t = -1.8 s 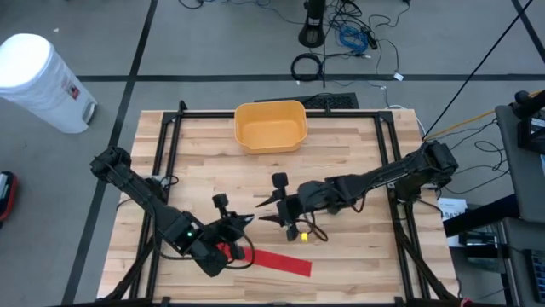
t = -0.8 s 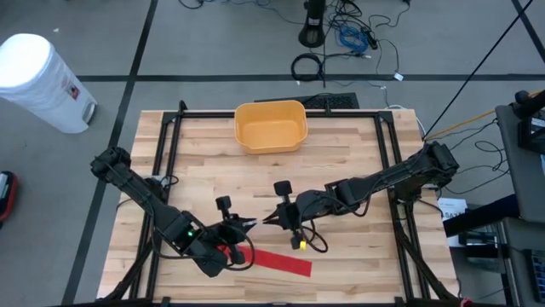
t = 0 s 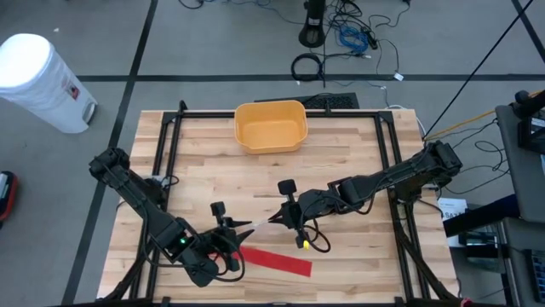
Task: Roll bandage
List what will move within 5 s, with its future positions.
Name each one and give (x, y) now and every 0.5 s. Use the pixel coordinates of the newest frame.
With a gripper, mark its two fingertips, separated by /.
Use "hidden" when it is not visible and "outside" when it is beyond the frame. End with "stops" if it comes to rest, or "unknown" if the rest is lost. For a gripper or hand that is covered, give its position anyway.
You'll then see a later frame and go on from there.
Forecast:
clear plastic zip bag: (274, 220) (274, 220) (274, 220) (274, 220) (274, 220) (274, 221) (274, 221) (273, 222) (273, 222) (273, 224) (271, 234)
robot's right gripper: (269, 220)/(269, 220) (268, 220)/(268, 220) (268, 220)/(268, 220) (268, 220)/(268, 220) (268, 220)/(268, 220) (265, 227)/(263, 218) (255, 230)/(253, 219) (253, 224)/(253, 220) (256, 223)/(256, 221) (264, 224)/(264, 223) (271, 231)/(271, 230)

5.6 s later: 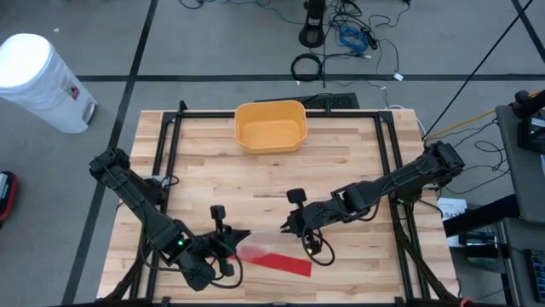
clear plastic zip bag: (269, 245) (272, 237) (272, 238) (272, 236) (272, 236) (272, 236) (272, 236) (273, 236) (273, 235) (278, 225) (278, 226)
robot's left gripper: (250, 232)/(250, 232) (250, 231)/(250, 231) (250, 231)/(250, 231) (251, 229)/(251, 229) (251, 229)/(251, 229) (251, 229)/(251, 229) (251, 229)/(251, 229) (251, 229)/(251, 229) (252, 231)/(252, 231) (259, 222)/(261, 229) (275, 225)/(277, 234)
robot's right gripper: (282, 231)/(282, 230) (301, 224)/(300, 222) (309, 222)/(308, 221) (288, 225)/(286, 215) (285, 227)/(283, 216) (285, 232)/(283, 222) (285, 232)/(284, 221) (284, 232)/(282, 222) (283, 227)/(283, 222) (289, 212)/(289, 212) (287, 218)/(287, 218)

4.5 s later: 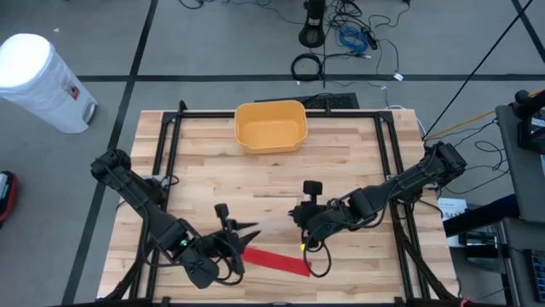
robot's left gripper: (259, 222)/(261, 229) (275, 225)/(277, 234) (279, 219)/(281, 227) (277, 217)/(279, 225) (277, 219)/(277, 220) (275, 216)/(275, 217) (275, 214)/(275, 214) (275, 214)/(275, 214) (275, 215)/(275, 215) (274, 209)/(274, 209) (265, 198)/(265, 198)
robot's right gripper: (289, 212)/(289, 212) (287, 218)/(287, 218) (286, 222)/(286, 222) (286, 222)/(286, 222) (286, 224)/(286, 224) (287, 225)/(287, 221) (287, 232)/(286, 226) (284, 223)/(284, 217) (283, 222)/(282, 216) (284, 224)/(283, 223) (285, 237)/(285, 237)

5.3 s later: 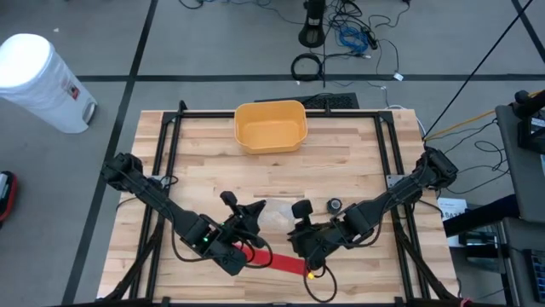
clear plastic zip bag: (278, 216) (283, 217) (288, 218) (291, 218) (289, 216) stops
dark green bandage roll: (335, 206) (335, 206) (335, 206) (335, 206) (335, 206) (335, 206) (334, 206) (332, 209) (329, 218) (326, 227) (300, 236)
robot's left gripper: (265, 198)/(265, 198) (270, 199)/(270, 199) (277, 206)/(277, 206) (277, 207)/(277, 207) (273, 204)/(273, 205) stops
robot's right gripper: (289, 239)/(288, 236) (310, 258)/(308, 247) (296, 258)/(293, 244) (337, 250)/(337, 235) (344, 236)/(344, 223) (336, 221)/(335, 209) (336, 215)/(335, 204) (336, 216)/(335, 207) (335, 212)/(335, 210) (329, 233)/(328, 231) (303, 245)/(303, 242)

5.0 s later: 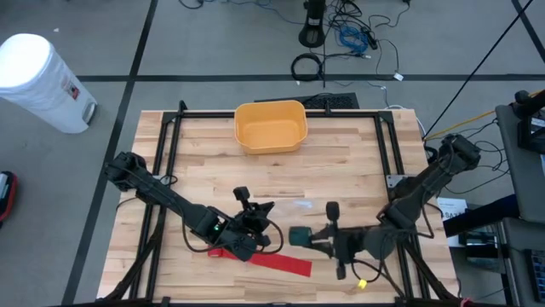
clear plastic zip bag: (288, 212) (288, 210) (285, 197) (288, 207) (291, 217) (294, 228) (280, 212) (266, 197) (255, 188) (248, 190) (246, 198)
dark green bandage roll: (300, 236) (284, 214) (289, 209) (291, 215) (293, 221) (295, 227) (285, 219) (275, 211) (266, 207) stops
robot's left gripper: (274, 201)/(274, 201) (274, 202)/(274, 202) (275, 203)/(275, 204) (280, 208)/(280, 208) (283, 212)/(283, 212) (283, 212)/(283, 212) (283, 212)/(283, 212) (254, 183)/(254, 183) (226, 184)/(226, 184) (216, 181)/(221, 185) (213, 189)/(219, 196)
robot's right gripper: (303, 245)/(303, 242) (284, 222)/(284, 219) (290, 216)/(290, 214) (289, 212)/(290, 210) (289, 219)/(290, 207) (304, 230)/(304, 217) (311, 254)/(310, 241) (317, 259)/(316, 246) (323, 263)/(321, 251) stops

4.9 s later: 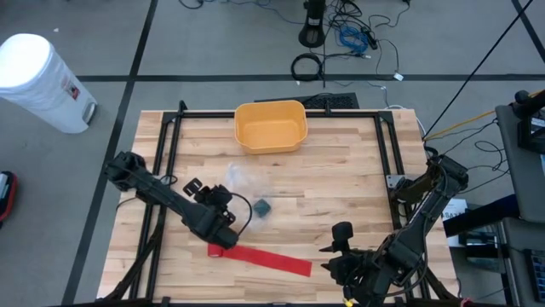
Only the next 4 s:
clear plastic zip bag: (246, 197) (244, 201) (242, 205) stops
robot's left gripper: (212, 188)/(218, 194) (213, 186)/(222, 196) (206, 190)/(214, 203) (217, 246)/(219, 262) (220, 257)/(224, 273) (220, 253)/(223, 267) (216, 249)/(219, 263) (211, 243)/(213, 257) (209, 238)/(213, 251)

